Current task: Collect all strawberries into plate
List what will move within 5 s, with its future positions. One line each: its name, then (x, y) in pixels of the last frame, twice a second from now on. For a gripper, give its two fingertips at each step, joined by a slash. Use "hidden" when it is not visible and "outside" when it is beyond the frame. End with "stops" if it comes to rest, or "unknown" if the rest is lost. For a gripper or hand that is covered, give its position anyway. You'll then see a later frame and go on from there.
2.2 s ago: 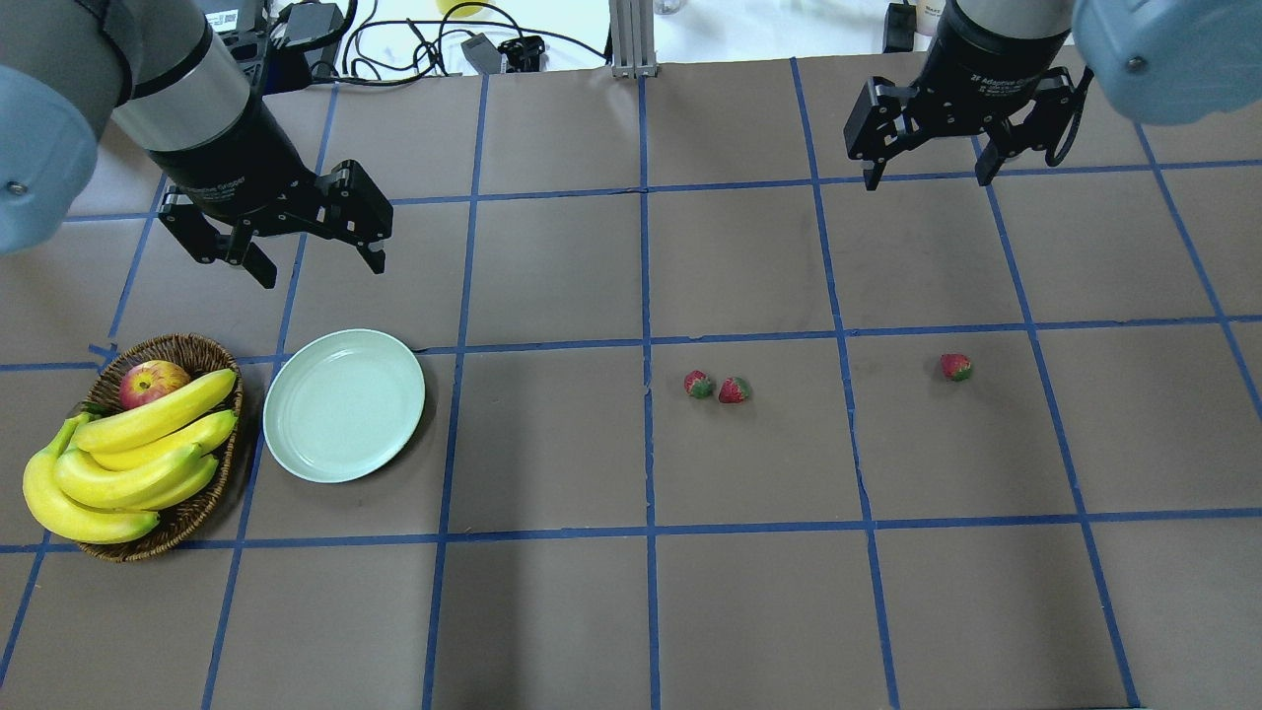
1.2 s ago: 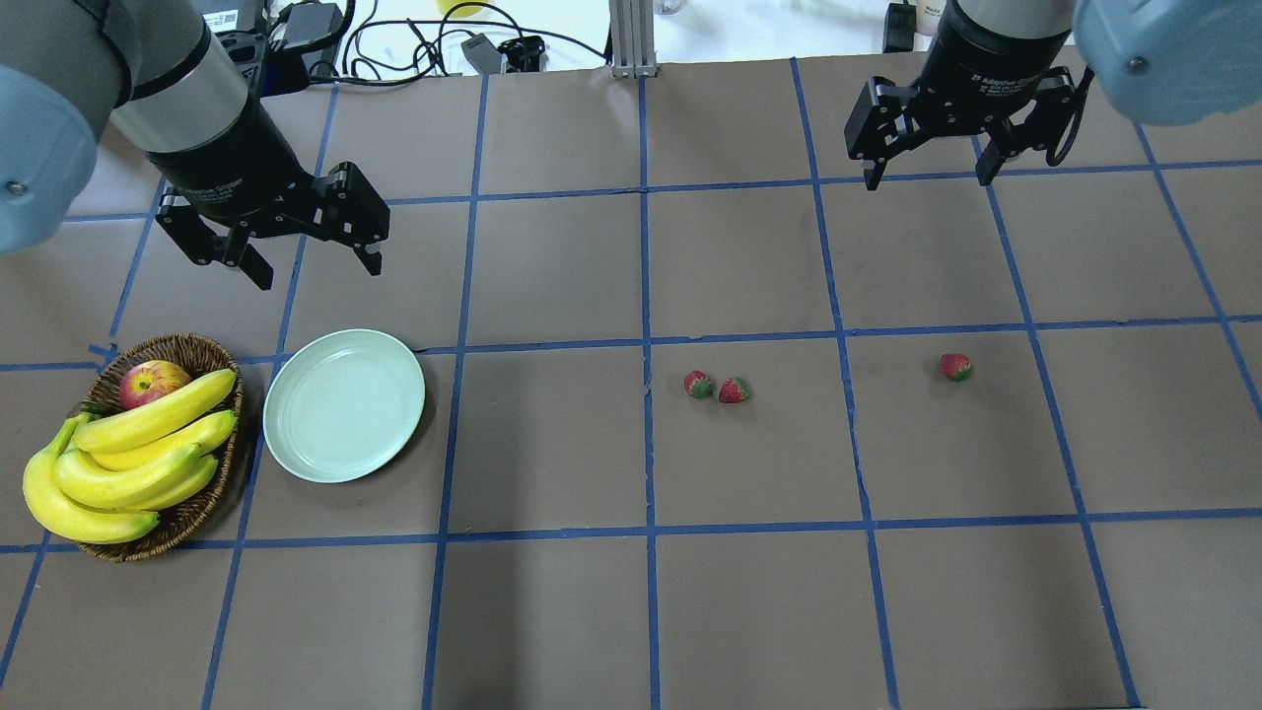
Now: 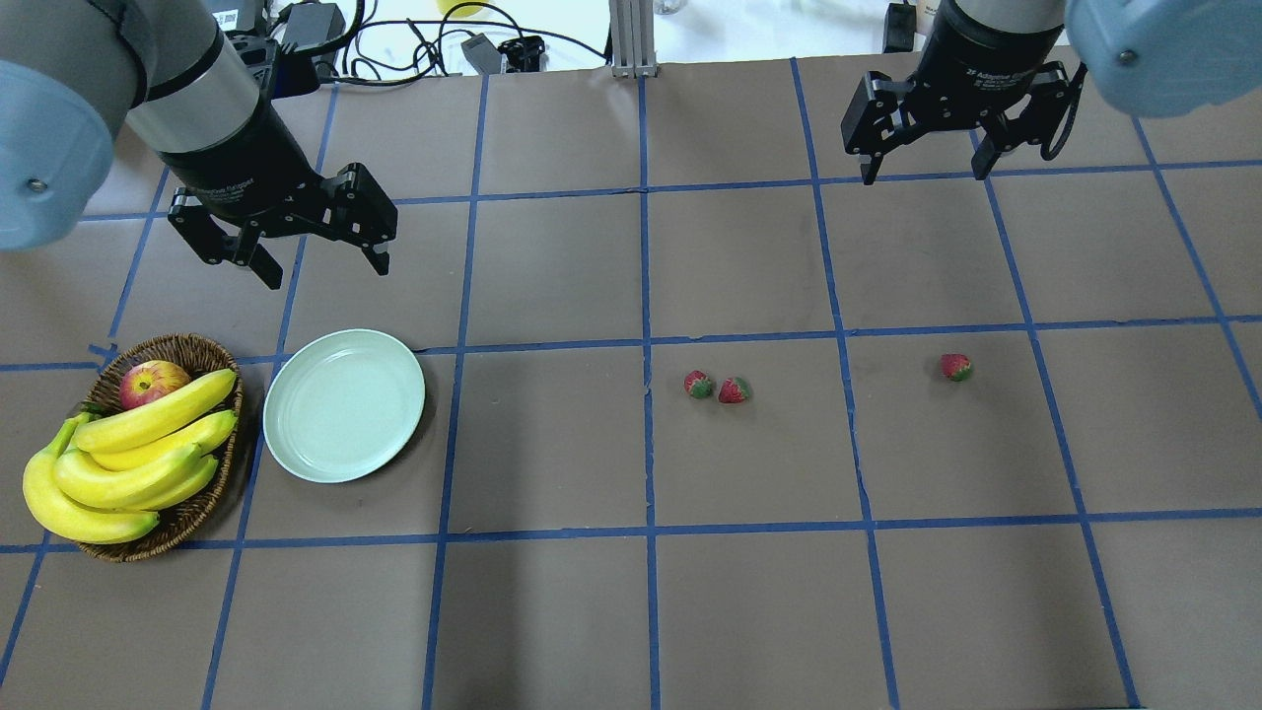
red strawberry: (698, 385) (698, 385) (698, 385) (698, 385) (698, 385) (695, 378) (678, 357) (613, 343) (563, 372) (562, 389) (562, 389)
robot's right gripper: (870, 176)/(972, 171) (784, 189)/(874, 184) (680, 266)/(755, 260) (661, 336)/(727, 324) (664, 374)/(724, 360) (685, 381)/(708, 376) (667, 340)/(689, 336) (594, 331)/(616, 331) (552, 362)/(573, 363) (545, 383)/(585, 384) (569, 361)/(631, 357)

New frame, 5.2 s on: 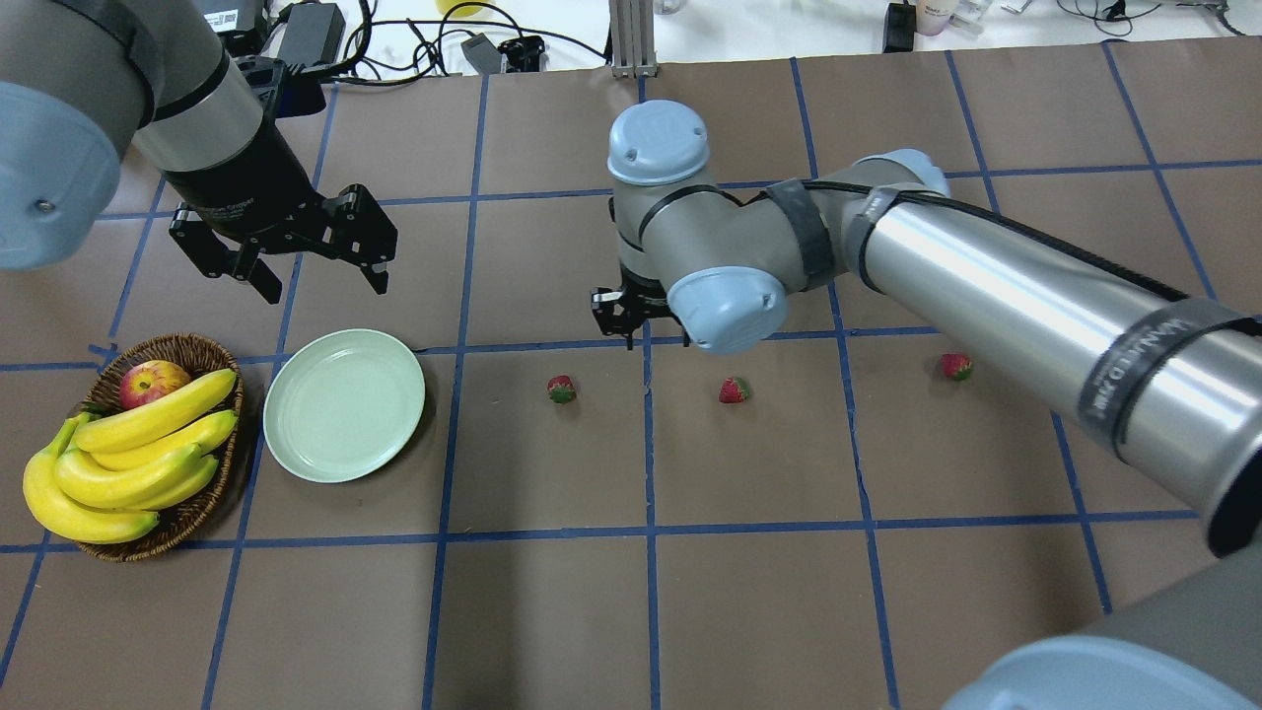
red strawberry: (734, 391) (734, 391) (733, 390) (728, 381) (678, 387) (628, 393) (586, 397) stops
robot's right gripper: (629, 345)/(680, 342) (720, 365)/(771, 366) (715, 386)/(760, 389) (718, 379)/(742, 380) (651, 363)/(675, 369) (582, 383)/(606, 389) (580, 364)/(640, 374) (704, 300)/(776, 305) (826, 285)/(899, 281) (883, 305)/(956, 299) (902, 344)/(966, 335)

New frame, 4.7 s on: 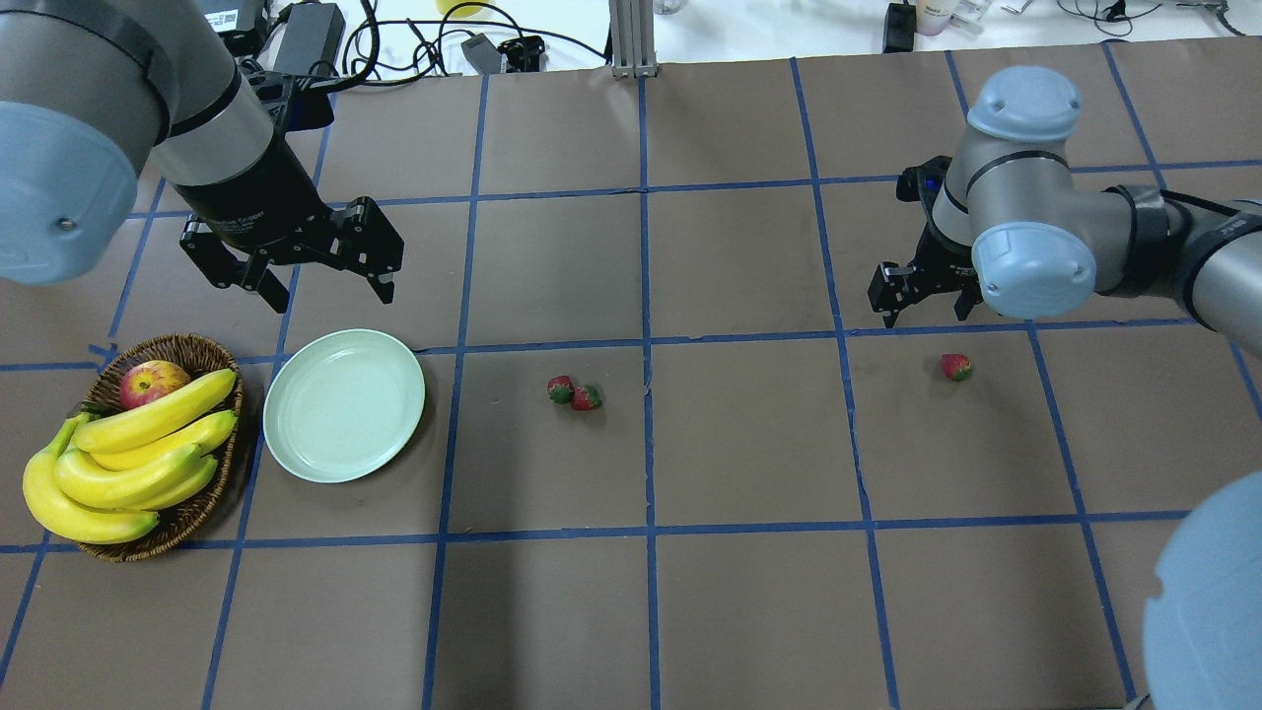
red strawberry: (956, 367) (958, 367) (960, 367) (937, 351) (863, 327) (713, 318) (580, 317) (558, 336) (536, 356) stops
robot's right gripper: (891, 318)/(959, 311) (911, 354)/(973, 344) (935, 370)/(967, 364) (946, 357)/(970, 352) (825, 321)/(850, 320) (636, 310)/(661, 312) (566, 319)/(590, 323) (534, 341)/(558, 346) (524, 356)/(557, 363) (527, 328)/(599, 337) (621, 264)/(701, 268)

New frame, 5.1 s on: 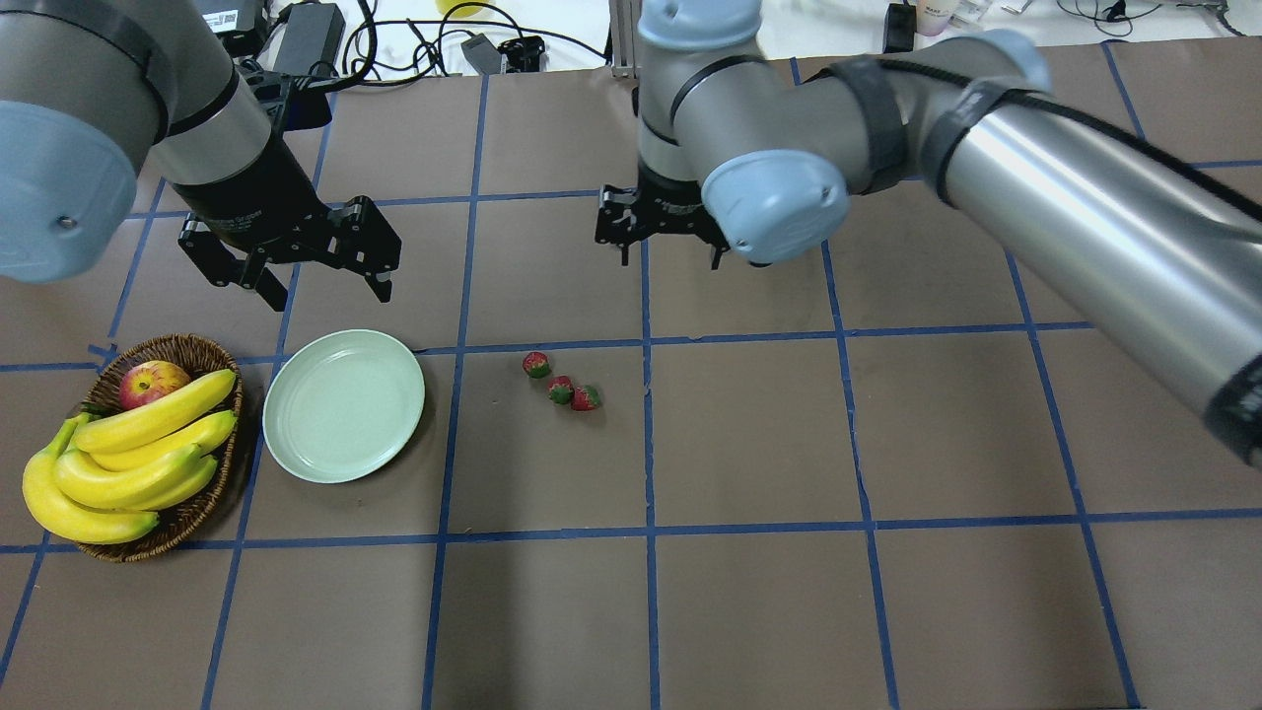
red strawberry: (536, 365) (536, 365) (536, 365) (536, 365) (536, 365) (536, 365) (536, 365) (543, 365) (518, 347) (417, 319) (330, 357)
robot's left gripper: (288, 302)/(384, 292) (317, 287)/(405, 275) (396, 310)/(470, 285) (462, 325)/(527, 293) (490, 343)/(551, 312) (499, 358)/(555, 328) (504, 368)/(559, 340) (530, 377)/(556, 361) (528, 346)/(549, 333) (406, 327)/(431, 318) (305, 369)/(331, 363)
robot's right gripper: (641, 252)/(723, 257) (751, 195)/(846, 205) (784, 181)/(884, 188) (789, 177)/(889, 179) (804, 165)/(905, 165) (835, 153)/(937, 156) (838, 158)/(941, 161) (839, 158)/(941, 161) (841, 158)/(943, 161) (837, 145)/(938, 149) (831, 128)/(932, 132)

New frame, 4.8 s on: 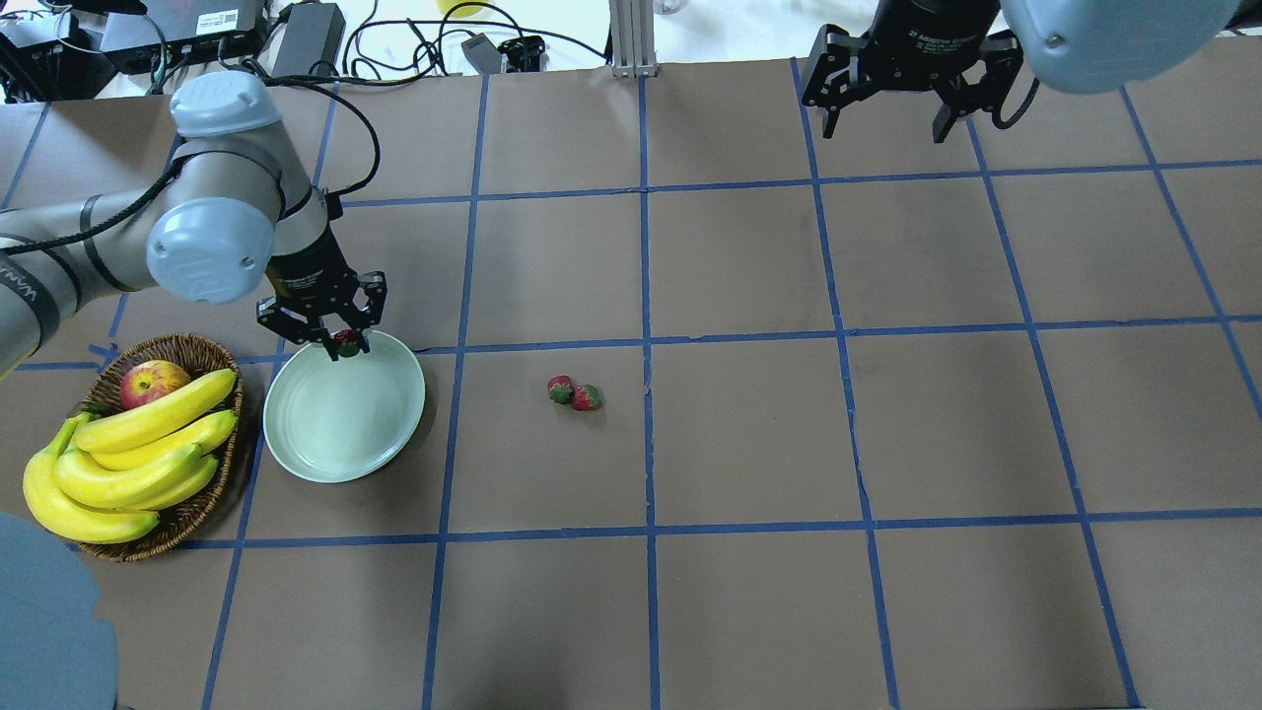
red strawberry: (562, 389) (562, 389) (562, 389) (562, 389) (561, 389) (558, 390) (555, 390) (553, 389) (552, 387) (551, 385) (490, 332)
red strawberry: (345, 343) (307, 377) (326, 389) (344, 373) (352, 361) stops
robot's left gripper: (338, 354)/(363, 347) (295, 392)/(323, 385) (279, 384)/(342, 368) (360, 334)/(429, 314) (478, 326)/(545, 308) (512, 360)/(576, 344) (528, 383)/(573, 371) (539, 389)/(566, 381) (533, 395)/(570, 384) (541, 390)/(562, 384) (486, 327)/(508, 320)

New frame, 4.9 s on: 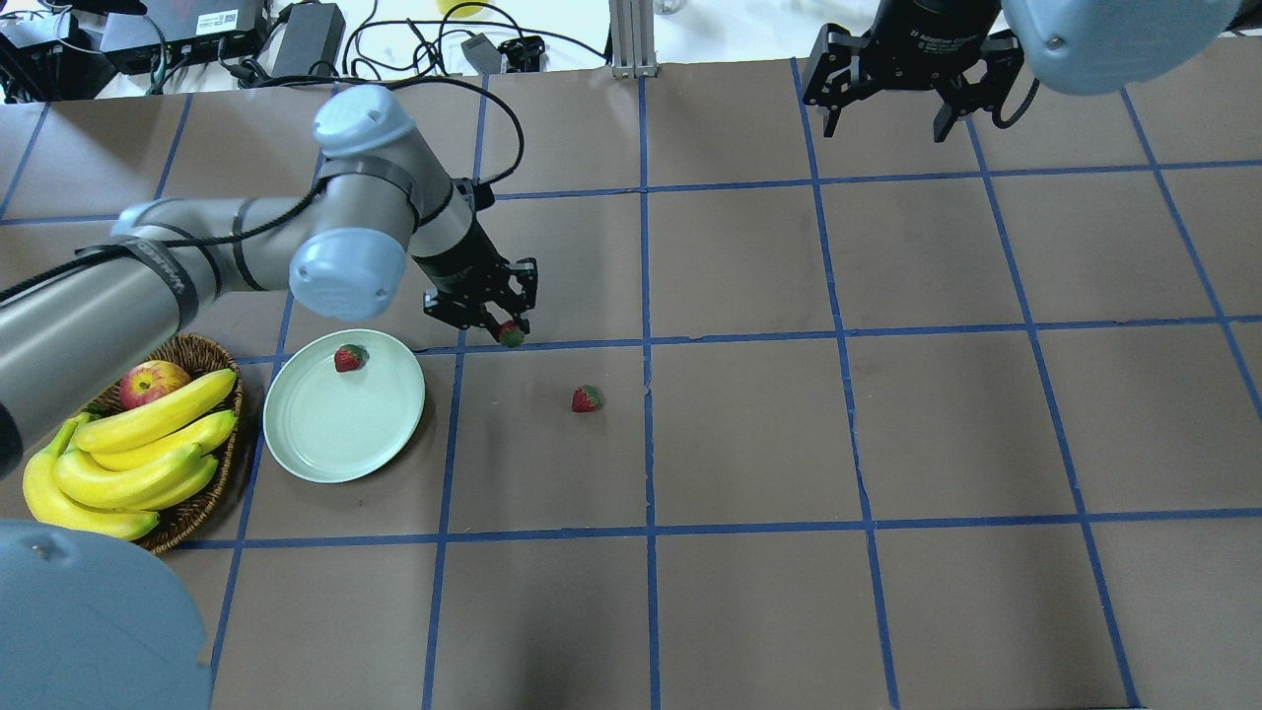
red strawberry: (509, 333) (359, 324) (337, 367) (327, 415) (319, 456) stops
red strawberry: (586, 396) (586, 396) (586, 396) (586, 396) (586, 396) (586, 396) (586, 396) (586, 396) (586, 396) (583, 377) (522, 338)
robot's left gripper: (502, 338)/(524, 331) (351, 319)/(375, 316) (312, 384)/(335, 381) (295, 376)/(351, 369) (390, 343)/(459, 326) (508, 344)/(576, 328) (551, 365)/(618, 356) (557, 391)/(623, 385) (572, 395)/(612, 392) (579, 379)/(603, 377) (467, 316)/(492, 314)

